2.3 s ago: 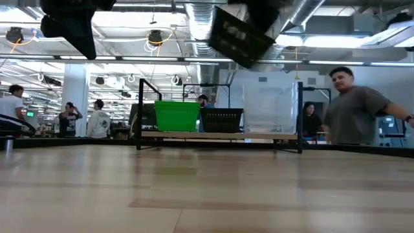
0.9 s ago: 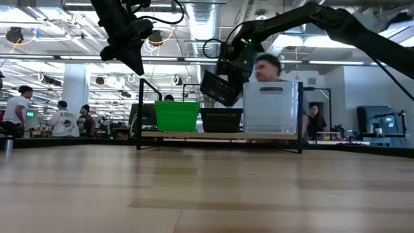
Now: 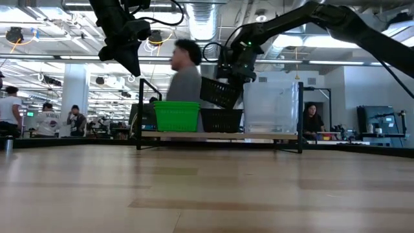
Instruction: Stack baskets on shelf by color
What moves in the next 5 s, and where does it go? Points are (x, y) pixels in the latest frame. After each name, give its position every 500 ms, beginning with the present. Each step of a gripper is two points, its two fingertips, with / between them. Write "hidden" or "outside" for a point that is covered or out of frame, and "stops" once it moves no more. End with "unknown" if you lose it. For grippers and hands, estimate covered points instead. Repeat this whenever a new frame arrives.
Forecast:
black plastic basket: (221, 93) (232, 109) (228, 118) (228, 118) (228, 118) (228, 118) (226, 118) stops
left gripper: (136, 77)/(140, 76) (136, 77)/(140, 76) (136, 77)/(140, 76) (141, 85)/(144, 84) (136, 80)/(139, 79) (133, 74)/(136, 73) (132, 75)/(136, 74) (129, 75)/(132, 73) (113, 70)/(116, 68) (97, 65)/(100, 63) (90, 67)/(92, 63)
right gripper: (234, 95)/(237, 95) (230, 104)/(238, 104) (223, 97)/(226, 98) (248, 52)/(250, 53) (292, 68)/(295, 68) (301, 94)/(305, 94) (300, 103)/(303, 103) (299, 94)/(302, 94) (304, 54)/(307, 55) (310, 14)/(312, 17) outside

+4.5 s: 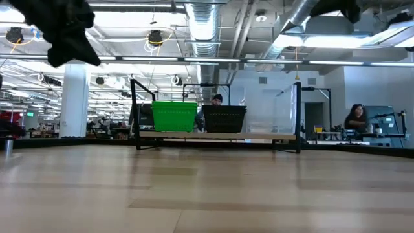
left gripper: (97, 65)/(100, 63) (90, 67)/(92, 63) (88, 75)/(91, 71) (92, 77)/(95, 73) (94, 77)/(97, 73) (95, 75)/(98, 72) (96, 70)/(98, 67) (97, 65)/(98, 61) stops
right gripper: (310, 14)/(312, 17) outside outside outside (324, 31)/(326, 34) (323, 49)/(324, 53) (320, 57)/(321, 61) (318, 66)/(318, 70) stops

